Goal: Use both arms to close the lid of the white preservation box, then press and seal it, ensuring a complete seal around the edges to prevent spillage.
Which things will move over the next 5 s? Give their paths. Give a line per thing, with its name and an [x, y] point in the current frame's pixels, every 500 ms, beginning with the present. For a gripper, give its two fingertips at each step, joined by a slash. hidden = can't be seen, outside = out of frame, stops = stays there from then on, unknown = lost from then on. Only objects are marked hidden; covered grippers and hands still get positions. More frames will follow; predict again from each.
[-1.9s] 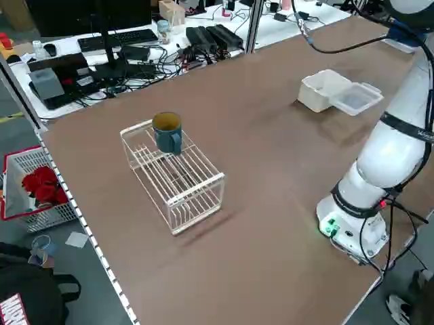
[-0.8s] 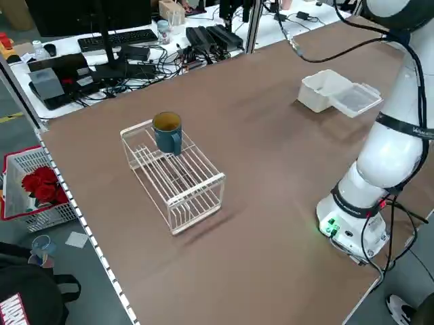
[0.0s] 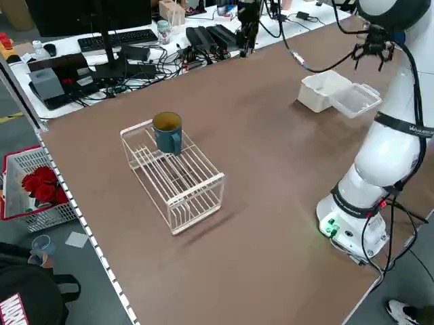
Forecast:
translucent white box lid: [355, 100] [355, 100] [355, 100] [355, 100] [354, 100] [354, 101] [355, 98] [356, 94] [354, 87] [352, 79] [345, 78]
left gripper: [245, 57]/[247, 51] [250, 59]/[251, 53] [254, 60]/[256, 56] [258, 62]/[260, 58] [258, 60]/[260, 56] [258, 58]/[260, 55] [258, 55]/[260, 53] [258, 53]/[259, 51] [257, 52]/[258, 50] [255, 52]/[256, 50] [258, 55]/[260, 53]
right gripper: [355, 69]/[379, 72] [357, 82]/[378, 85] [359, 94]/[377, 97] [361, 107]/[376, 110] [364, 107]/[374, 110] [367, 108]/[372, 110] [370, 102]/[373, 104] [373, 92]/[376, 93] [371, 78]/[375, 80] [366, 62]/[369, 63] [355, 54]/[360, 56]

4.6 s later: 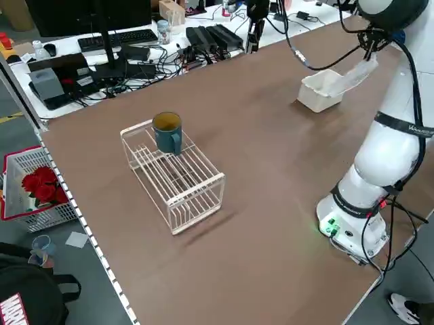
translucent white box lid: [351, 78] [344, 77] [336, 77] [329, 77] [328, 78] stops
left gripper: [254, 52]/[256, 50] [259, 56]/[261, 54] [265, 59]/[266, 57] [270, 63]/[271, 61] [281, 71]/[282, 69] [293, 79]/[293, 77] [298, 84]/[299, 82] [300, 87]/[301, 85] [302, 88]/[302, 86] stops
right gripper: [365, 59]/[368, 60] [353, 53]/[358, 55] [341, 46]/[347, 49] [329, 40]/[337, 43] [326, 54]/[332, 56] [323, 68]/[326, 69] [322, 74]/[324, 74] stops

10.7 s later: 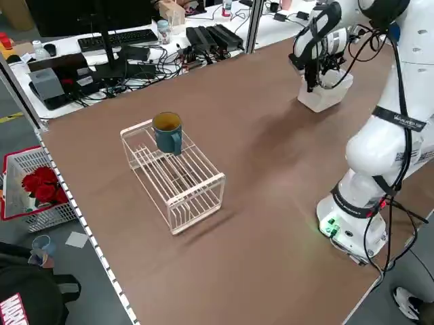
left gripper: [309, 93]/[310, 91] [309, 83]/[310, 81] [309, 72]/[310, 70] [312, 64]/[313, 62] [327, 65]/[328, 63] [333, 66]/[333, 64] stops
right gripper: [321, 74]/[323, 74] [328, 66]/[330, 67] [334, 58]/[336, 59] [341, 53]/[343, 54] [352, 63]/[354, 64] [354, 68]/[356, 69] [351, 71]/[353, 71] [348, 72]/[350, 73] stops

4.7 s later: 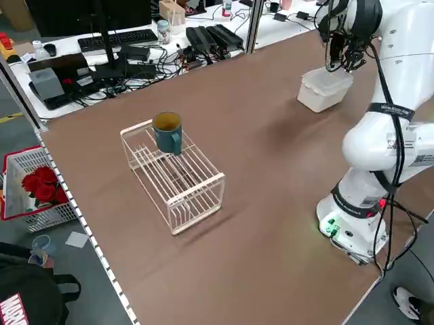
left gripper: [332, 68]/[333, 66] [332, 68]/[333, 66] [332, 68]/[333, 66] [332, 68]/[332, 66] [332, 68]/[332, 66] [328, 63]/[329, 61] [323, 57]/[324, 55] [320, 56]/[321, 54] [319, 65]/[319, 63] [317, 74]/[318, 72] [316, 75]/[317, 73]
right gripper: [347, 72]/[349, 72] [346, 72]/[348, 72] [346, 72]/[348, 72] [346, 72]/[348, 72] [346, 72]/[348, 73] [347, 63]/[349, 63] [348, 51]/[350, 51] [344, 46]/[346, 47] [334, 54]/[336, 54] [323, 61]/[325, 62] [319, 65]/[321, 65]

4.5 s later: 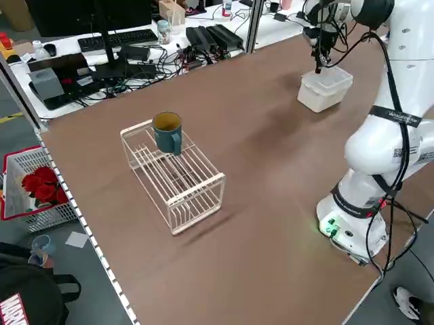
right gripper: [323, 61]/[325, 62] [319, 65]/[321, 65] [315, 68]/[317, 69] [312, 71]/[314, 71] stops

